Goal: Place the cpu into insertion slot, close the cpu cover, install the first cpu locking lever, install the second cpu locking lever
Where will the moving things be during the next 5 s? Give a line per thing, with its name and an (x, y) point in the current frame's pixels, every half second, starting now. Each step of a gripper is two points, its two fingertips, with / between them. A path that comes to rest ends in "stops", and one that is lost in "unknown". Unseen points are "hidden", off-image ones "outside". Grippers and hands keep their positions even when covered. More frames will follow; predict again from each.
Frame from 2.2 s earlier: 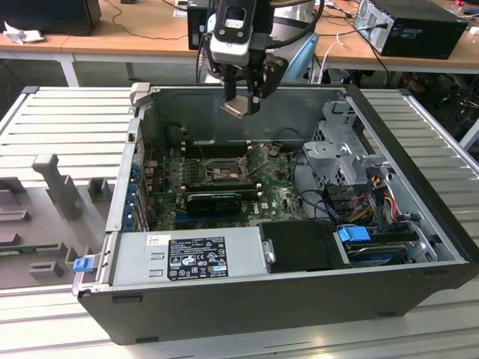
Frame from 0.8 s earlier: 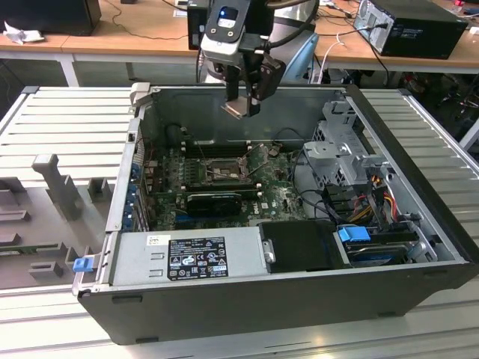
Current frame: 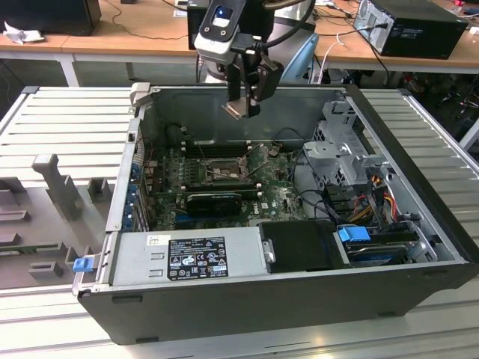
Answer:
square silver CPU chip: (239, 108) (240, 108) (240, 108) (240, 109) (240, 109) (240, 111) (241, 112) (241, 113) (241, 115) (241, 118) (241, 121)
gripper: (251, 117)/(235, 104) (251, 118)/(236, 104) (250, 118)/(237, 104) (250, 119)/(238, 105) (250, 120)/(238, 105) (250, 120)/(238, 106) (249, 122)/(238, 107) (249, 123)/(238, 109) (249, 125)/(239, 109) (248, 126)/(241, 111) (246, 129)/(241, 114)

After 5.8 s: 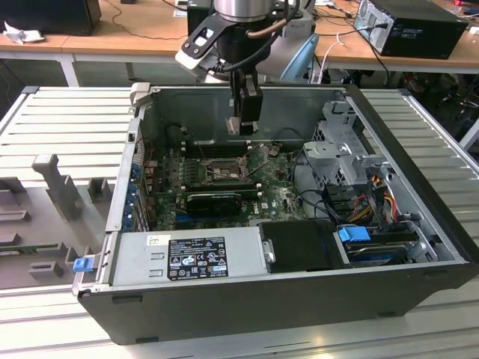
square silver CPU chip: (242, 126) (242, 128) (242, 130) (241, 131) (241, 133) (241, 135) (240, 136) (238, 137) (237, 139) stops
gripper: (245, 136)/(240, 120) (245, 139)/(240, 123) (245, 141)/(240, 125) (244, 142)/(240, 127) (244, 144)/(240, 128) (244, 146)/(239, 131) (243, 148)/(240, 132) (239, 149)/(236, 133) (239, 150)/(236, 134) stops

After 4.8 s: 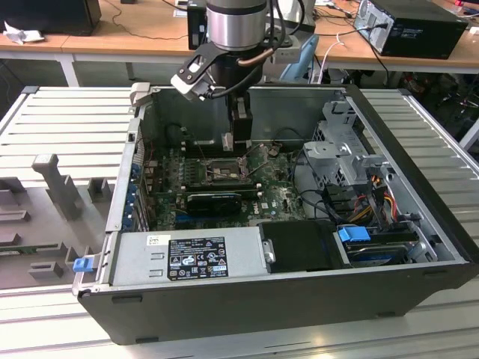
square silver CPU chip: (237, 141) (237, 143) (236, 146) (236, 149) (236, 151) (236, 153) (236, 155) (235, 158) (234, 161) stops
gripper: (239, 153)/(236, 137) (239, 155)/(236, 139) (238, 157)/(236, 141) (238, 159)/(236, 143) (238, 162)/(236, 146) (237, 165)/(235, 149) (237, 166)/(235, 150) (237, 167)/(235, 151) (235, 172)/(233, 157) stops

